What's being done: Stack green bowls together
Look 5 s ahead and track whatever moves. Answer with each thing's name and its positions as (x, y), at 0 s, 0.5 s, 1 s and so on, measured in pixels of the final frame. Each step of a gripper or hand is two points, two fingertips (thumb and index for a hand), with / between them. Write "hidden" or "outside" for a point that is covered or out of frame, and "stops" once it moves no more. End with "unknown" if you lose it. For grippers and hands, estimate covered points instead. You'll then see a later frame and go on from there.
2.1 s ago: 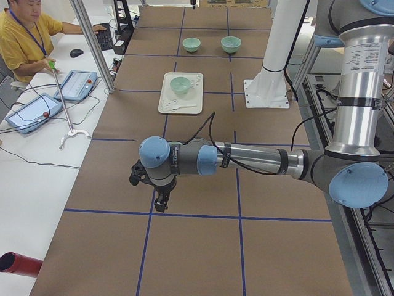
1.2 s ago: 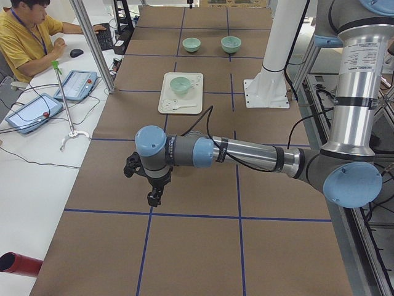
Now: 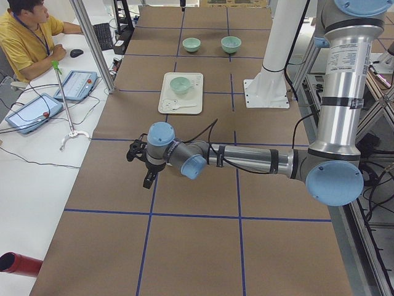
green bowl: (172, 158) (172, 158) (172, 158) (172, 158) (170, 141) (163, 106) (164, 86) (174, 82) (179, 83) stops
left gripper: (146, 188)/(149, 184) (161, 180)/(163, 175) (169, 174)/(170, 170) (173, 169)/(173, 165) (170, 152)/(171, 149) (165, 115)/(167, 113) (167, 94)/(169, 91) (177, 89)/(179, 87) (182, 89)/(184, 87) (182, 92)/(185, 89) (168, 109)/(171, 107)
hand on the left: (60, 47)/(65, 51) (60, 47)/(65, 52) (59, 45)/(64, 48) (57, 40)/(62, 43) (18, 19)/(12, 13) (20, 19)/(13, 13) stops

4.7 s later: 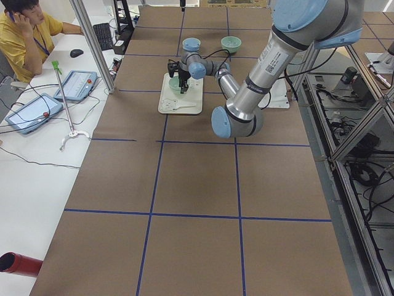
green bowl: (191, 44) (191, 44) (191, 44) (191, 44) (192, 44) (192, 45) (192, 45) (189, 46) (184, 56) (180, 68) (179, 74)
left gripper: (182, 94)/(185, 90) (157, 121)/(161, 119) (135, 149)/(138, 149) (153, 193)/(156, 191) (164, 219)/(167, 215) (163, 217)/(166, 213) (163, 215)/(166, 212) (164, 216)/(167, 212) (166, 219)/(169, 215) (169, 222)/(172, 218) (169, 222)/(172, 218)
right gripper: (183, 11)/(183, 10) (182, 13)/(183, 12) (182, 15)/(183, 14) (182, 21)/(184, 20) (184, 27)/(185, 26) (187, 35)/(188, 33) (191, 42)/(191, 39) (188, 43)/(188, 41) (184, 52)/(185, 50) (180, 64)/(181, 62) (180, 70)/(181, 67)
hand on the left: (20, 20)/(13, 14) (22, 20)/(15, 14) (24, 20)/(18, 14) (30, 20)/(27, 15) (34, 20)/(33, 15) outside outside outside outside (34, 21)/(37, 16) (38, 23)/(41, 18)

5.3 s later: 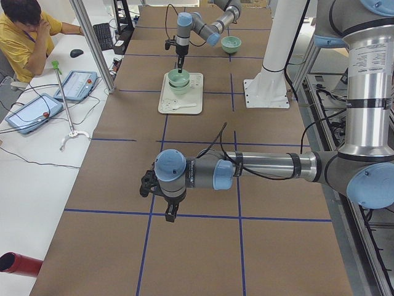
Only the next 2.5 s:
right gripper: (180, 73)/(180, 70) (176, 68)/(177, 66) (173, 63)/(173, 61) (172, 54)/(173, 52) (181, 31)/(182, 29) (190, 7)/(191, 6)

